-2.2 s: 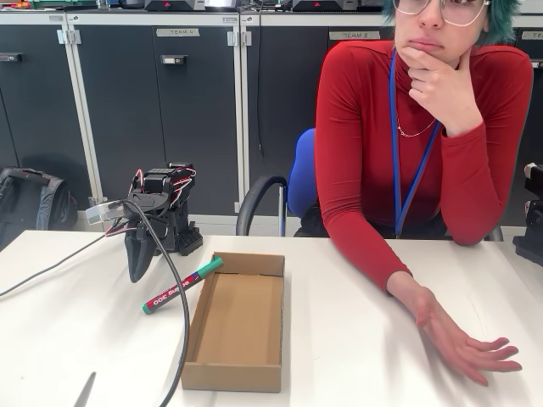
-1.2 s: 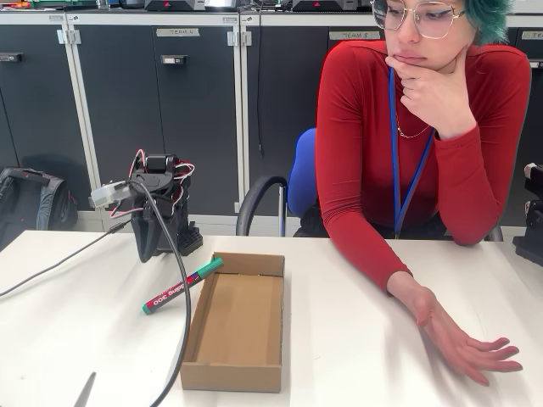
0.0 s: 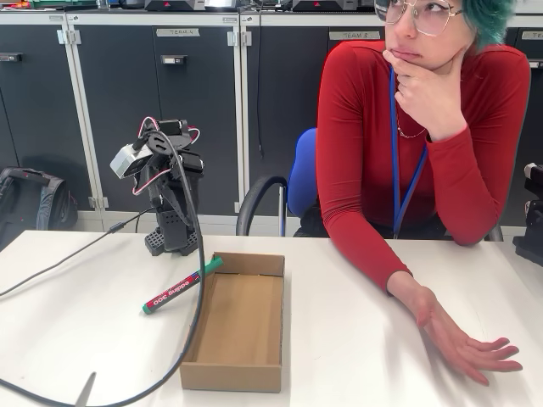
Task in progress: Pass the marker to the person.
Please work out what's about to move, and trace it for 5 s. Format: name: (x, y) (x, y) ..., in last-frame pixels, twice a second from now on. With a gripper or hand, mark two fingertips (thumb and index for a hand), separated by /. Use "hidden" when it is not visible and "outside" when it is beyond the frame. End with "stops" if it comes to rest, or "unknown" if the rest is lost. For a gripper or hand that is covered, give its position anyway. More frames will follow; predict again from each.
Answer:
hand on the right: (464, 48)/(384, 52) (455, 52)/(378, 44) stops
gripper: (192, 228)/(192, 228) (191, 246)/(191, 246) (189, 245)/(189, 245) (178, 254)/(180, 257) (172, 266)/(174, 271) (179, 273)/(184, 280) (179, 267)/(185, 276) (178, 273)/(186, 283) (176, 280)/(184, 291) (175, 282)/(185, 295) (176, 289)/(187, 302)

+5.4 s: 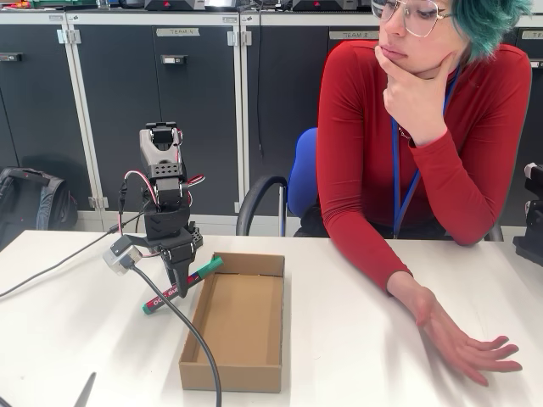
green-capped marker: (182, 286) (181, 284) (187, 267) (192, 227) (217, 201) (261, 199) (311, 207) (345, 232) (387, 237) (404, 235) (413, 232)
hand on the left: (419, 325)/(507, 337) (418, 326)/(507, 337) (417, 326)/(507, 337) (416, 327)/(506, 336) (415, 328)/(505, 335) (414, 329)/(505, 335) (413, 330)/(504, 335) (412, 331)/(503, 335) (409, 331)/(502, 335) (384, 313)/(476, 312) (353, 291)/(444, 282)
hand on the right: (452, 54)/(375, 47) (452, 54)/(375, 47) (452, 53)/(376, 47) (459, 50)/(384, 50) (469, 48)/(396, 54) (475, 47)/(404, 56) (476, 47)/(406, 57) (476, 47)/(405, 57) (477, 47)/(405, 57) stops
gripper: (176, 290)/(181, 297) (176, 289)/(179, 293) (181, 273)/(184, 277) (188, 236)/(191, 238) (208, 218)/(211, 215) (274, 190)/(280, 184) (321, 208)/(327, 201) (350, 234)/(355, 226) (392, 245)/(397, 237) (416, 236)/(419, 228) (419, 237)/(421, 228)

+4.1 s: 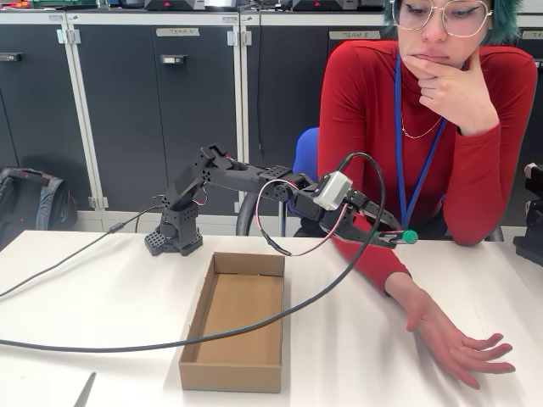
green-capped marker: (396, 237) (406, 234) (410, 238) (397, 268) (384, 271) (376, 274) (375, 274) (389, 289) (400, 297) (403, 292) (406, 287)
hand on the left: (409, 331)/(501, 335) (378, 309)/(469, 306) (351, 291)/(443, 284) (343, 293)/(439, 293) (341, 293)/(436, 291) (339, 292)/(432, 290) (339, 292)/(432, 289) (358, 287)/(418, 276) (378, 286)/(407, 266) (391, 289)/(406, 266) (404, 292)/(404, 265)
hand on the right: (477, 47)/(405, 57) (475, 47)/(402, 56) (474, 47)/(400, 56) (473, 47)/(398, 56) (475, 47)/(399, 46) (476, 47)/(398, 42) (476, 47)/(398, 45) (473, 45)/(395, 47) (471, 43)/(401, 47) (471, 43)/(414, 48) (472, 43)/(427, 49)
gripper: (401, 242)/(405, 234) (418, 236)/(421, 228) (418, 237)/(421, 228) (401, 273)/(405, 266) (385, 280)/(390, 275) (377, 285)/(383, 281) (378, 284)/(384, 280) (380, 283)/(398, 264) (381, 271)/(399, 249) (375, 270)/(394, 249) (361, 274)/(381, 256)

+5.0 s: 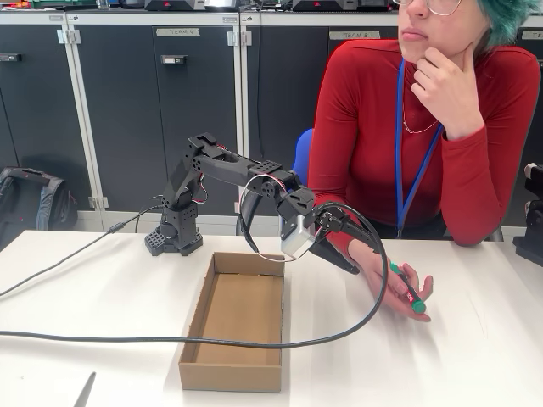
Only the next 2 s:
green-capped marker: (406, 287) (331, 252) (269, 231) (239, 268) (233, 316)
hand on the left: (404, 292)/(404, 265) (328, 254)/(322, 238) (270, 238)/(255, 237) (247, 274)/(223, 287) (244, 311)/(229, 334)
hand on the right: (472, 43)/(427, 49) (473, 41)/(420, 50) (476, 40)/(413, 52) (475, 41)/(405, 58) (474, 41)/(403, 63)
gripper: (361, 274)/(381, 256) (355, 266)/(375, 248) (353, 258)/(372, 239) stops

